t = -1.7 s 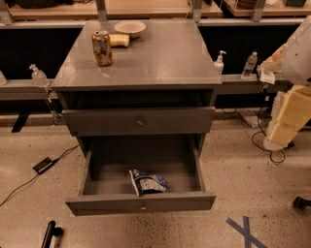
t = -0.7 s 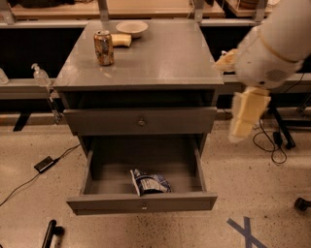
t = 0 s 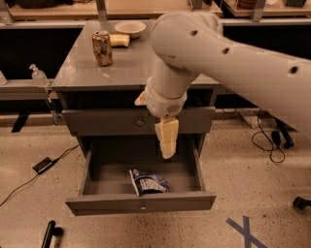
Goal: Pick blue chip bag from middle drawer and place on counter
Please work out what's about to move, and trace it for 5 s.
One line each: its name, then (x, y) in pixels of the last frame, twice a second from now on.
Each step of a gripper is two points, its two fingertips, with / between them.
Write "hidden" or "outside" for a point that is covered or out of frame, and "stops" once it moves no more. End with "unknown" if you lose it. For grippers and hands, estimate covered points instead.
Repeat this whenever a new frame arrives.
robot gripper with yellow fingers: (136, 103)/(167, 157) (134, 106)/(167, 158) (139, 113)/(177, 151) (145, 122)/(188, 146) (145, 130)/(189, 148) (134, 144)/(180, 154) (124, 157)/(170, 160) (118, 168)/(163, 166) (122, 173)/(159, 171) (126, 179)/(156, 177) (132, 178)/(149, 177)

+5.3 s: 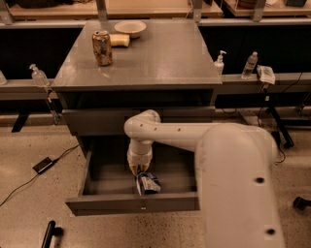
blue chip bag: (147, 183) (149, 175) (155, 158) (164, 138) (167, 113) (163, 91) (152, 79) (142, 63) (138, 46) (145, 45) (148, 46)
robot gripper with yellow fingers: (136, 176)/(143, 175) (140, 162)/(145, 161) (149, 142)/(152, 142) (159, 119)/(163, 120) (164, 93)/(168, 94) (162, 71)/(166, 73) (153, 62)/(156, 64) (143, 45)/(147, 48) (141, 24)/(145, 28) (146, 25)/(150, 29) (151, 28)/(154, 31)

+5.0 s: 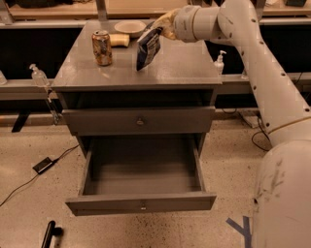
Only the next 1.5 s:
blue chip bag: (148, 46) (146, 47) (145, 47) (142, 49)
robot gripper with yellow fingers: (151, 28)/(154, 31) (150, 28)/(153, 32) (150, 29)/(153, 32) (148, 23)/(155, 41)

